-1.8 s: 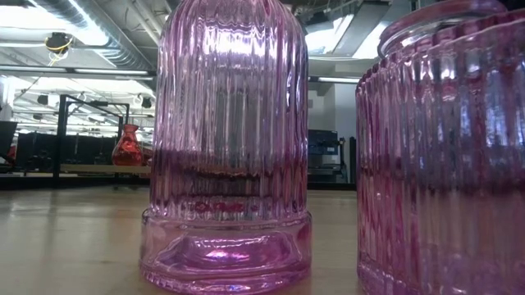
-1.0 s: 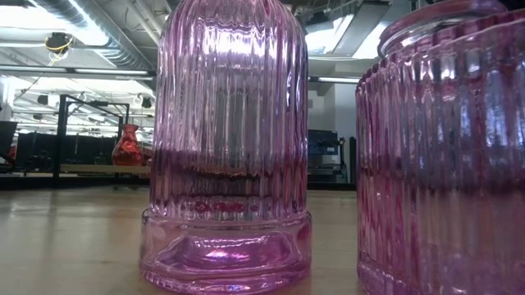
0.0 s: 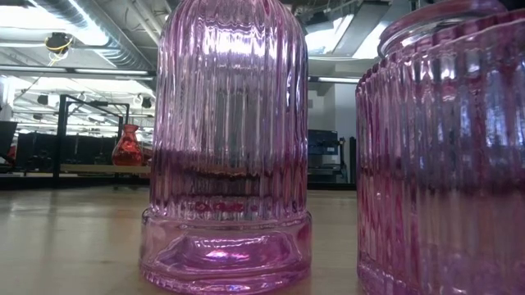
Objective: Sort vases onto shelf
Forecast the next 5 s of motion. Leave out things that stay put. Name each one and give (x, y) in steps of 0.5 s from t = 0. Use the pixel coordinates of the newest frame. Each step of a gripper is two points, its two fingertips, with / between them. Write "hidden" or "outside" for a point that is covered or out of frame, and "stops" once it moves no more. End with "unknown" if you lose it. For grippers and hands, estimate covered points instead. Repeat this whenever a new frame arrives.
left gripper: outside outside outside outside outside outside (221, 16)/(254, 16) (227, 16)/(251, 16) (230, 16)/(250, 16) (226, 22)/(246, 22) (221, 31)/(239, 31)
right gripper: outside outside outside (353, 16)/(363, 7) (302, 12)/(312, 4) (267, 18)/(277, 8) (253, 18)/(264, 8) (251, 18)/(263, 8) (250, 18)/(263, 8) outside outside

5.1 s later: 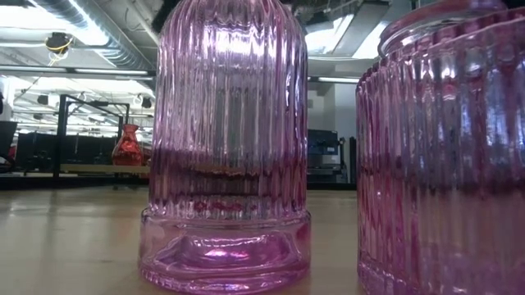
left gripper: (220, 33)/(238, 33) (195, 77)/(213, 77) (190, 109)/(206, 109) (195, 120)/(212, 120) (196, 123)/(212, 123) (196, 127)/(213, 127) (196, 129)/(214, 129) (191, 123)/(219, 123) (189, 120)/(221, 120) (183, 104)/(217, 103) (174, 77)/(210, 74)

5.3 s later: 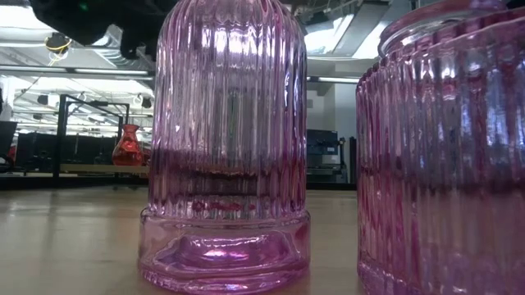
left gripper: (168, 61)/(205, 57) (160, 107)/(197, 102) (155, 130)/(192, 127) (155, 144)/(191, 142) (161, 145)/(196, 143) (163, 125)/(199, 121) (164, 94)/(201, 88) outside outside outside outside
right gripper: outside outside outside outside outside outside outside (365, 36)/(400, 27) (376, 73)/(421, 67) (388, 94)/(434, 90) (398, 110)/(441, 107)

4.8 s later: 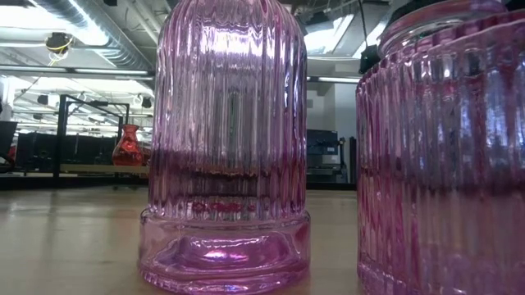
clear glass vase: hidden hidden hidden hidden hidden hidden hidden (310, 27) (293, 26) (275, 24) (269, 23)
right gripper: (394, 107)/(439, 102) (402, 115)/(442, 112) (408, 119)/(436, 117) (410, 118)/(429, 117) (404, 106)/(423, 104) (386, 79)/(404, 78) (355, 46)/(373, 47) (324, 13)/(341, 16) (304, 8)/(317, 14) (287, 10)/(299, 18) (281, 10)/(293, 18)

